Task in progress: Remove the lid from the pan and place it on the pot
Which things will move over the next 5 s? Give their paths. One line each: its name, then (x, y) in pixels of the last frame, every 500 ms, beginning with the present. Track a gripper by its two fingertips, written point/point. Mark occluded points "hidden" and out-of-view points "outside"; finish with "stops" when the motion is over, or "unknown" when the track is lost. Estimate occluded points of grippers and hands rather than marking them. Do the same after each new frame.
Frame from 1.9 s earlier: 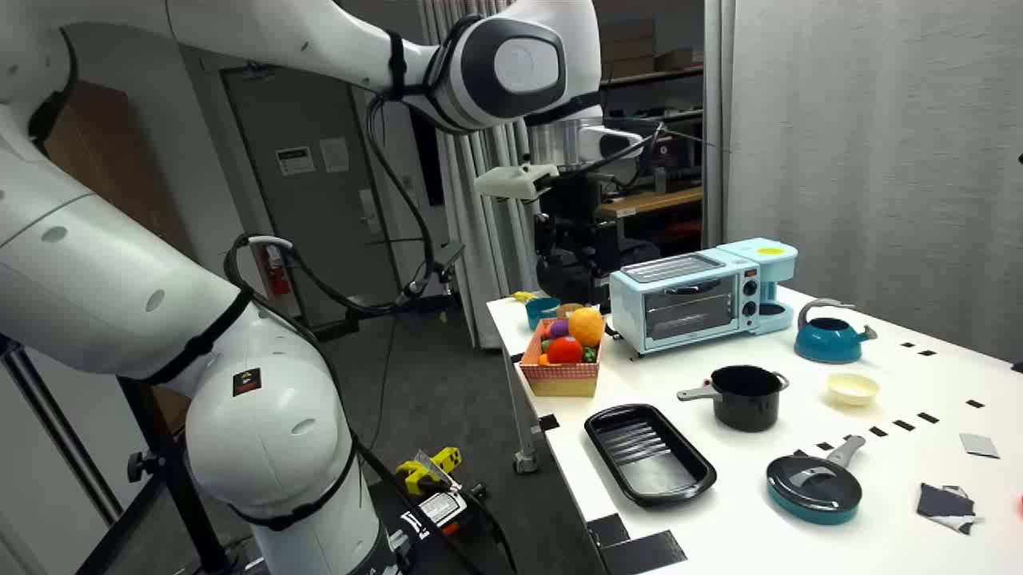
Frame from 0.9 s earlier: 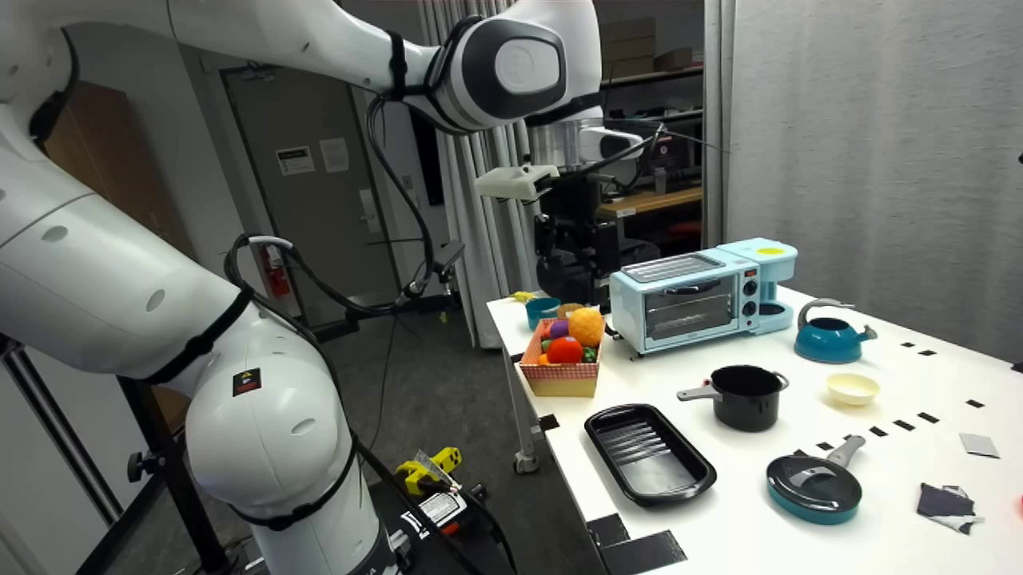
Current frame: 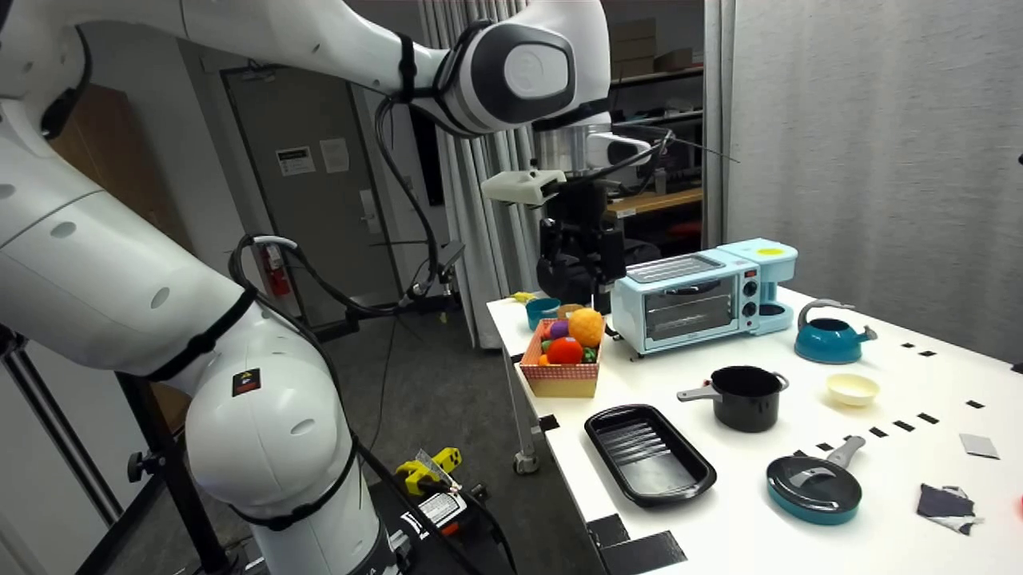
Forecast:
gripper: (603, 308)/(565, 292) (661, 334)/(620, 312) (708, 369)/(662, 347) (712, 373)/(665, 351) (712, 374)/(665, 352) (722, 385)/(676, 362) (765, 405)/(717, 378) (802, 437)/(753, 408) (827, 461)/(776, 430) (829, 480)/(782, 448) (825, 479)/(800, 462)

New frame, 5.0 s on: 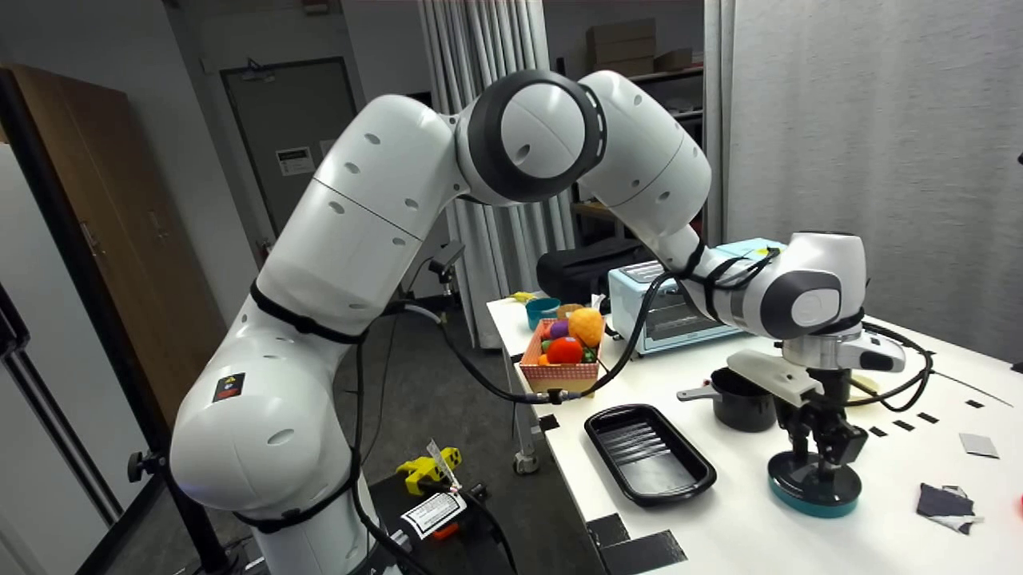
glass lid: (815, 478) (816, 471) (830, 423) (800, 371) (760, 362) (749, 375) stops
gripper: (825, 479)/(800, 462) (820, 470)/(813, 465) (834, 419)/(827, 414) (804, 366)/(798, 362) (761, 357)/(756, 353) (751, 374)/(746, 370) (755, 378)/(737, 366) (775, 371)/(740, 348) (795, 345)/(755, 323) (798, 316)/(754, 295) (791, 310)/(746, 289)

